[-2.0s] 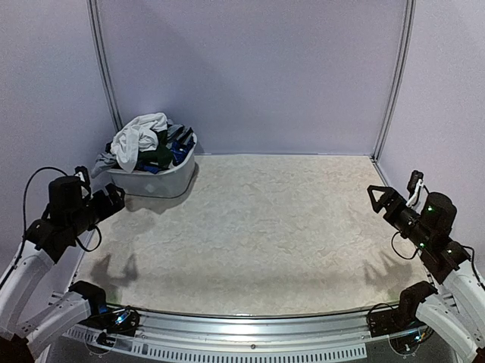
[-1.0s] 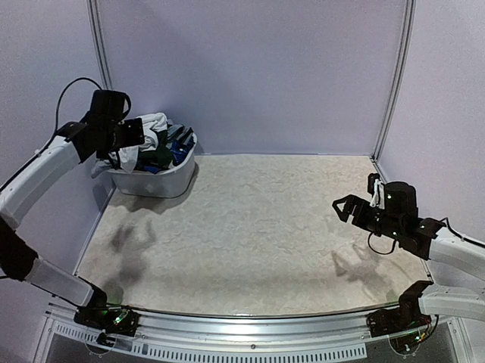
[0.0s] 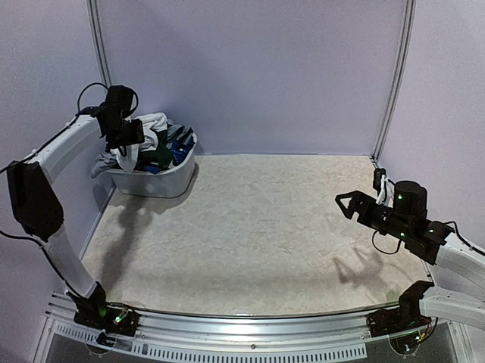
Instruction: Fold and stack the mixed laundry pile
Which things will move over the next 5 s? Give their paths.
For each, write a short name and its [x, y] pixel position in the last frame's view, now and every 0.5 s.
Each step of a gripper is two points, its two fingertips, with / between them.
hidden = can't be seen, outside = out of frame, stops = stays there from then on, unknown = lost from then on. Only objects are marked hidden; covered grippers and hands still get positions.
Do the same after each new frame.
white and green Charlie Brown shirt: [142, 141] [142, 141] [142, 140] [143, 137] [181, 147] [231, 180] [250, 215] [256, 235] stops
grey garment: [121, 154] [121, 154] [121, 154] [121, 154] [121, 154] [129, 144] stops
robot's left gripper: [124, 141]/[140, 137] [132, 138]/[133, 138] [127, 124]/[127, 124] [160, 91]/[160, 91] [247, 99]/[247, 99] [322, 161]/[322, 161] [328, 179]/[329, 180] [248, 160]/[276, 178] [207, 147]/[231, 158] [194, 147]/[217, 156] [198, 150]/[217, 157]
robot's right gripper: [336, 198]/[355, 207] [336, 199]/[355, 208] [335, 199]/[354, 207] [336, 197]/[354, 206] [341, 194]/[358, 202] [356, 189]/[372, 199] [363, 188]/[379, 199] [359, 190]/[376, 201] [351, 194]/[369, 204] stops

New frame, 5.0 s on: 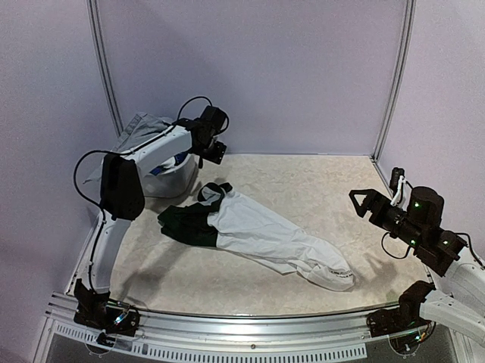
white and green Charlie Brown shirt: [256, 235] [256, 235] [256, 235] [256, 235] [256, 235] [256, 235] [256, 235] [256, 235] [256, 235] [256, 235] [245, 231]
grey garment: [133, 142] [133, 142] [131, 142] [126, 143] stops
robot's left gripper: [198, 150]/[217, 157] [200, 154]/[218, 160] [194, 155]/[211, 160] [182, 152]/[200, 156] [170, 144]/[195, 148] [146, 181]/[171, 186] [143, 211]/[160, 209] [158, 213]/[166, 211] [157, 217]/[165, 214] [162, 210]/[162, 210] [136, 180]/[136, 180]
robot's right gripper: [350, 193]/[368, 203] [351, 192]/[369, 202] [350, 193]/[368, 203] [349, 193]/[367, 203] [346, 195]/[365, 205] [347, 195]/[365, 205] [345, 196]/[364, 206] [342, 199]/[362, 208] [342, 198]/[361, 208] [342, 199]/[361, 209] [311, 229]/[334, 230]

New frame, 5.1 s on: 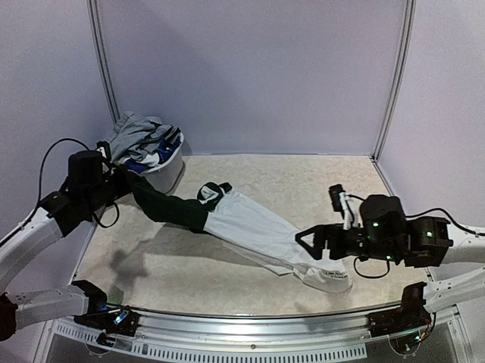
white and green Charlie Brown shirt: [242, 230] [226, 223] [224, 222] [224, 222] [239, 224] [248, 222] [253, 223] [254, 227] stops
robot's left gripper: [133, 175]/[133, 175] [124, 146]/[124, 146] [131, 139]/[131, 139] [127, 143]/[127, 143] [101, 140]/[101, 140] [109, 149]/[109, 149] [143, 151]/[143, 151] [158, 166]/[158, 166] stops
robot's right gripper: [295, 238]/[320, 234] [267, 269]/[291, 260] [275, 290]/[295, 281] [292, 282]/[293, 282] [355, 239]/[356, 238] [354, 242]/[355, 242] [346, 211]/[346, 211] [333, 206]/[343, 208] [321, 214]/[334, 215] [304, 240]/[316, 241] [305, 242]/[316, 243]

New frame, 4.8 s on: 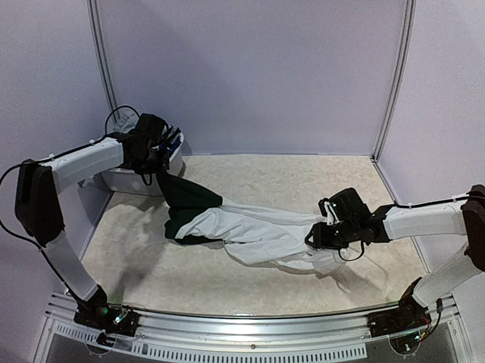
white and green Charlie Brown shirt: [254, 228] [254, 228] [256, 218] [261, 187] [263, 169] [266, 161] [274, 198] [270, 207] [260, 193] [258, 193] [269, 244]
robot's left gripper: [159, 166]/[159, 166] [159, 167]/[159, 167] [153, 159]/[153, 159] [121, 121]/[121, 121] [86, 72]/[86, 72] [65, 46]/[65, 46] [153, 66]/[153, 66] [141, 96]/[141, 96] [35, 60]/[35, 60] [11, 15]/[11, 15] [179, 117]/[179, 117]
robot's right gripper: [305, 241]/[316, 242] [311, 245]/[314, 246] [319, 226]/[320, 226] [371, 148]/[371, 148] [424, 93]/[424, 93] [436, 91]/[436, 91] [387, 117]/[387, 117] [372, 131]/[372, 131] [466, 97]/[466, 97] outside [366, 164]/[366, 164]

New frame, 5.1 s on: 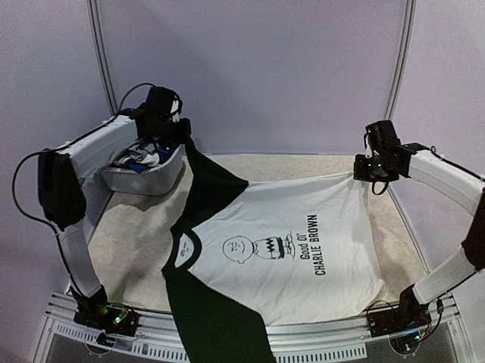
white and green Charlie Brown shirt: [271, 256] [272, 252] [273, 250] [273, 251] [273, 251] [273, 251] [273, 251] [273, 251] [273, 249] [272, 239] [271, 234]
robot's left gripper: [188, 137]/[188, 137] [203, 142]/[203, 142] [203, 138]/[221, 132] [193, 120]/[211, 113] [191, 171]/[206, 165] [171, 205]/[192, 204] [182, 223]/[200, 224] [206, 204]/[221, 205] [205, 198]/[218, 197] [204, 188]/[216, 186] [203, 184]/[214, 181]
robot's right gripper: [360, 172]/[360, 172] [348, 173]/[348, 173] [345, 165]/[362, 171] [346, 143]/[364, 150] [324, 177]/[338, 182] [320, 189]/[338, 193] [322, 204]/[340, 208] [324, 184]/[338, 190] [322, 185]/[331, 190] [320, 173]/[328, 178] [320, 167]/[327, 172]

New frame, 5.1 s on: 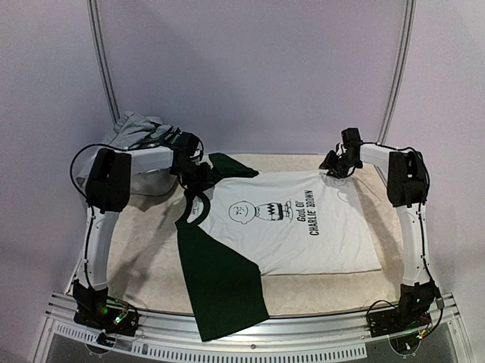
robot's left gripper: [202, 184]/[213, 181] [193, 161]/[209, 159] [169, 236]/[191, 240] [179, 277]/[198, 286] [181, 304]/[197, 317] [193, 315]/[208, 328] [201, 319]/[209, 325] [213, 303]/[213, 303] [217, 283]/[217, 283] [215, 279]/[215, 279] [213, 278]/[213, 278]
robot's right gripper: [320, 166]/[328, 172] [325, 137]/[337, 147] [332, 186]/[349, 199] [358, 212]/[375, 226] [358, 219]/[378, 231] [356, 221]/[377, 232] [355, 219]/[376, 230] [353, 226]/[375, 238] [369, 252]/[388, 268] [370, 259]/[383, 271] [373, 262]/[380, 267]

